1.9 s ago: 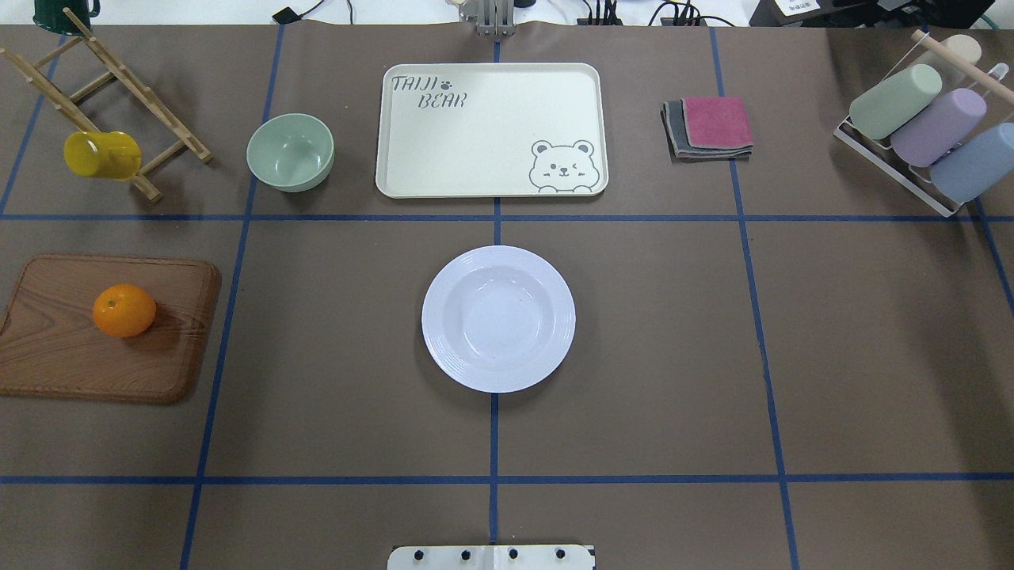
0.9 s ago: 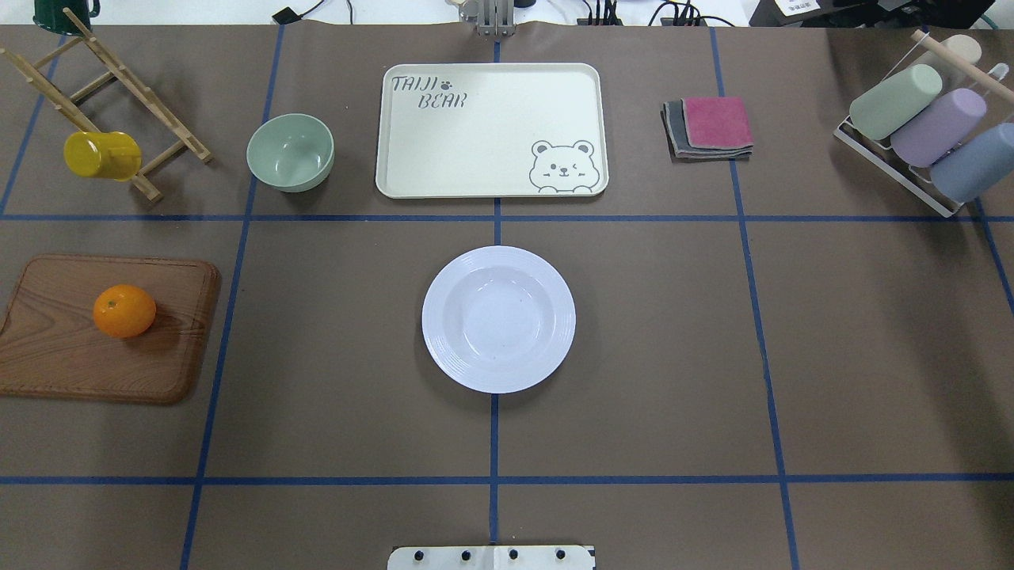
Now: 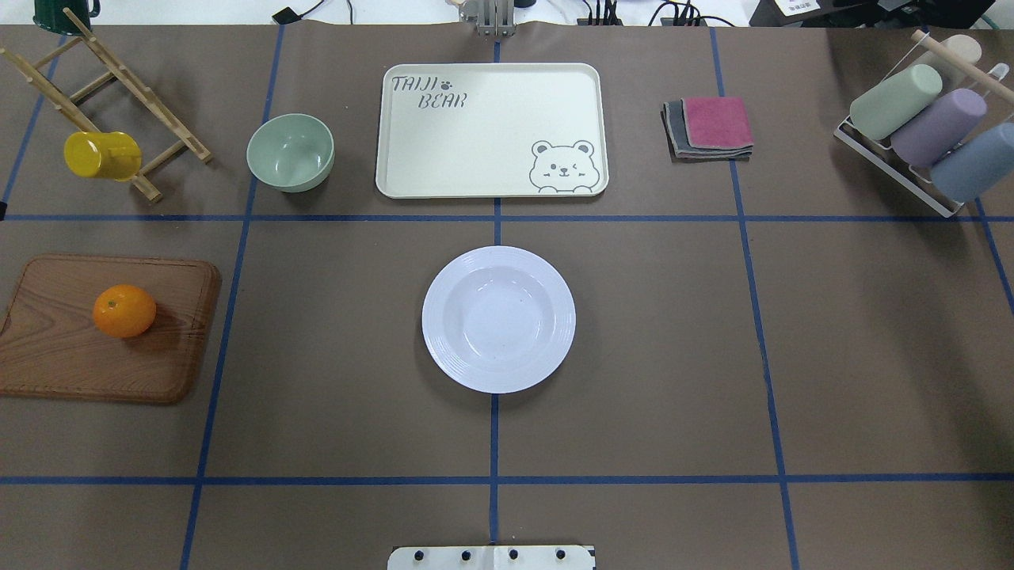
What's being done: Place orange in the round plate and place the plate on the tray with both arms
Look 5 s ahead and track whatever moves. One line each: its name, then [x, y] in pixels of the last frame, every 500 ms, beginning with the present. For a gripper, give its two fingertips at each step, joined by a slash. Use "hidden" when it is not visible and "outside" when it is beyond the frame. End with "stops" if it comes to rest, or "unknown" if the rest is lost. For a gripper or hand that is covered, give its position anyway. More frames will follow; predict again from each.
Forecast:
orange: [124, 310] [124, 310] [124, 310] [183, 290] [244, 269] [307, 250] [396, 279] [483, 307] stops
robot's left gripper: outside [62, 259]/[118, 273] [89, 293]/[143, 309] [99, 301]/[150, 318] [150, 283]/[193, 296] [285, 247]/[335, 250] [417, 281]/[467, 280] [459, 307]/[508, 305] [455, 294]/[515, 293] [290, 204]/[351, 215] [32, 138]/[92, 166]
robot's right gripper: outside outside outside outside outside [995, 204]/outside [961, 198]/outside [947, 197]/[1008, 198] [885, 174]/[944, 184] [752, 178]/[805, 209] [649, 250]/[694, 293]

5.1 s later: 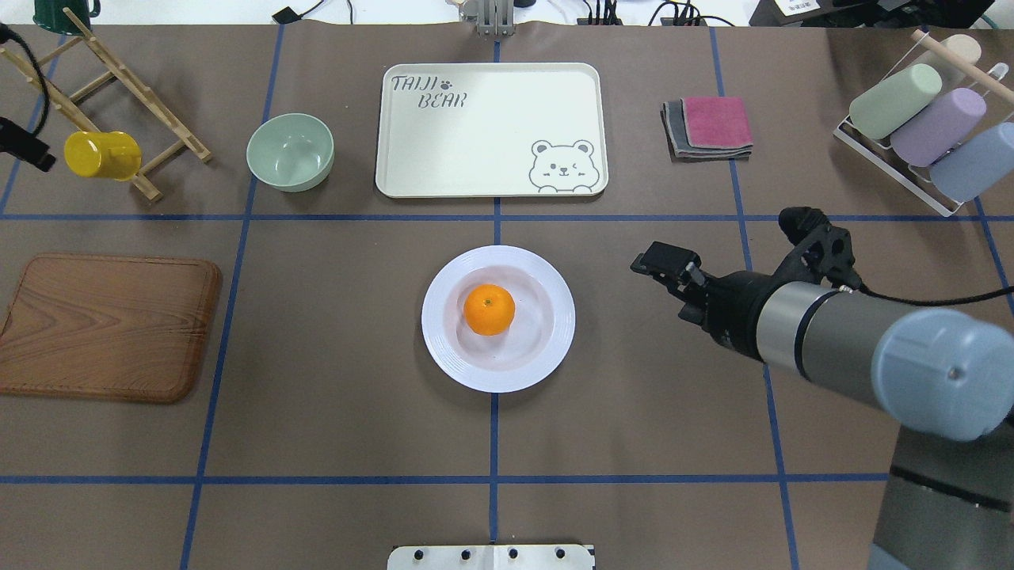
orange: [490, 310] [490, 310] [490, 310] [489, 310] [487, 306] [510, 294] [472, 248] [471, 165] [469, 99] [466, 94] [496, 125]
white round plate: [497, 318] [497, 318] [497, 318] [497, 318] [495, 314] [491, 297] [495, 265] [496, 182] [489, 117] [482, 116] [483, 124]
robot's left gripper: outside/[44, 164] outside outside stops
robot's right gripper: [636, 266]/[680, 310] [590, 351]/[627, 394] [554, 369]/[576, 413] [554, 343]/[572, 388] [537, 329]/[549, 357] [532, 330]/[537, 342] [536, 287]/[537, 290] [548, 201]/[549, 203] [514, 135]/[515, 138] [505, 138]/[513, 159] [551, 146]/[593, 185]

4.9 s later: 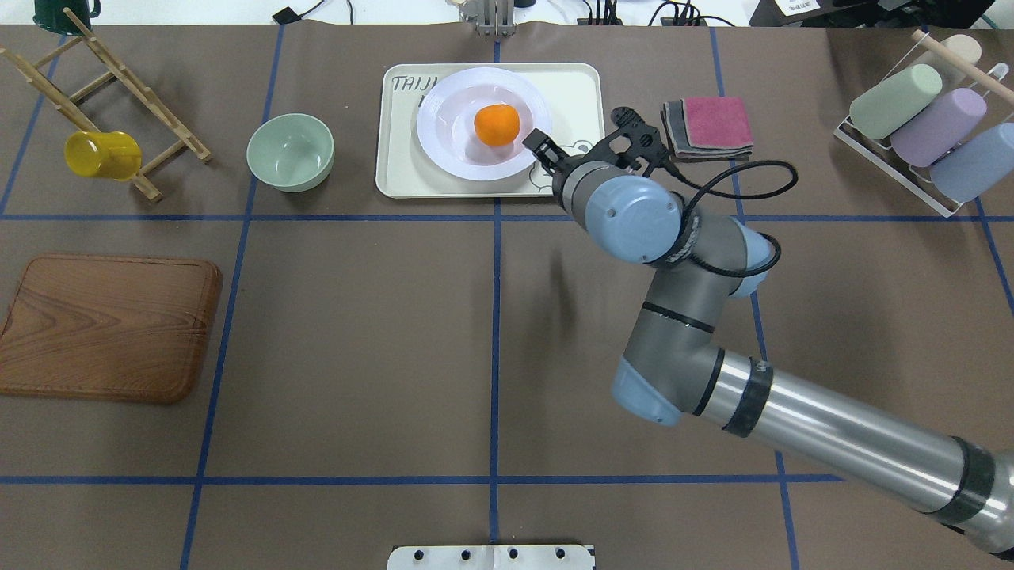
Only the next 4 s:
robot's right gripper: [542, 148]/[580, 188] [688, 113]/[749, 132] [897, 119]/[965, 116] outside outside outside outside outside outside

